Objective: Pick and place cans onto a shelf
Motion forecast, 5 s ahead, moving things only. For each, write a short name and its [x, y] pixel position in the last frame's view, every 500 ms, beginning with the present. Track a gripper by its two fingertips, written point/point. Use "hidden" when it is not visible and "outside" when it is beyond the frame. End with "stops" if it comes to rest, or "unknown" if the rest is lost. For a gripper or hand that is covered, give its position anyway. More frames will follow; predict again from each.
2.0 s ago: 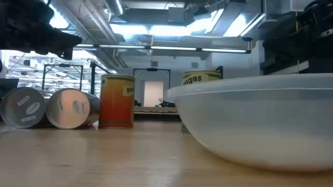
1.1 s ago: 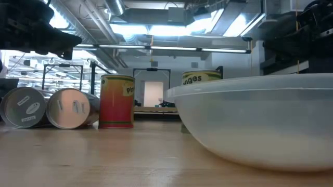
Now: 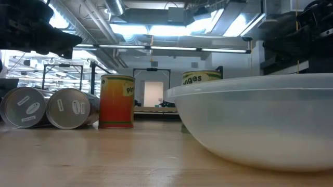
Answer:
robot's left gripper: [80, 38]/[80, 38] [79, 38]/[79, 38] [81, 38]/[78, 36] [83, 39]/[75, 35] [85, 40]/[74, 34] [86, 40]/[74, 33] [87, 42]/[76, 35] [89, 40]/[77, 32] [91, 32]/[82, 18] [93, 27]/[89, 9] [88, 40]/[90, 21]

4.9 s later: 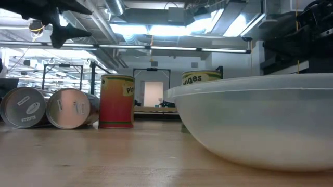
red food can: [35, 108] [35, 108] [35, 108] [35, 108] [35, 108] [35, 108] [34, 108] [36, 108] [37, 108] [40, 108] [44, 108]
robot's left gripper: [92, 35]/[92, 15] [61, 65]/[74, 47] [30, 84]/[50, 74] [39, 91]/[59, 82] [35, 98]/[56, 90] [35, 101]/[57, 94] [36, 101]/[57, 94] [38, 101]/[59, 95] [40, 101]/[57, 95] [41, 101]/[58, 95] [55, 97]/[71, 91]

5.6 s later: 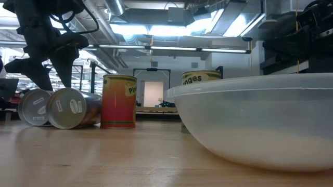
red food can: [49, 108] [48, 108] [47, 107] [45, 107] [43, 107] [43, 107] [42, 106] [44, 95] [63, 67] [114, 27] [128, 35]
robot's left gripper: [53, 95]/[68, 88] [54, 95]/[69, 88] [52, 96]/[72, 87] [52, 102]/[73, 97] [48, 110]/[69, 107] [48, 110]/[68, 108] [49, 109]/[67, 108] [54, 101]/[72, 95] [79, 75]/[93, 56] [124, 28]/[129, 6] [127, 33]/[139, 25]

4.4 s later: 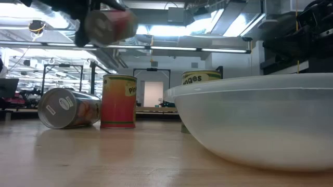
red food can: [111, 26] [127, 31] [132, 53] [135, 72] [134, 84] [133, 90] stops
robot's left gripper: [121, 33]/[126, 9] [125, 28]/[136, 18] [130, 56]/[145, 53] [129, 71]/[144, 70] [130, 79]/[144, 78] [132, 82]/[145, 82] stops

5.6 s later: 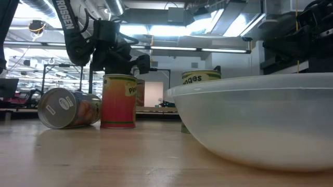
robot's left gripper: [133, 74]/[148, 71] [136, 66]/[150, 63] [141, 51]/[154, 45] [159, 43]/[171, 38] [148, 46]/[159, 44] [131, 60]/[141, 60] [128, 77]/[138, 77] [130, 84]/[139, 84] [131, 84]/[137, 84] [131, 84]/[134, 84] [127, 83]/[130, 84]

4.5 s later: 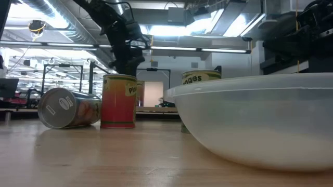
robot's left gripper: [131, 84]/[134, 84] [127, 83]/[130, 84] [129, 80]/[132, 81] [142, 67]/[145, 67] [153, 40]/[156, 38] [164, 19]/[166, 13] outside outside outside outside outside

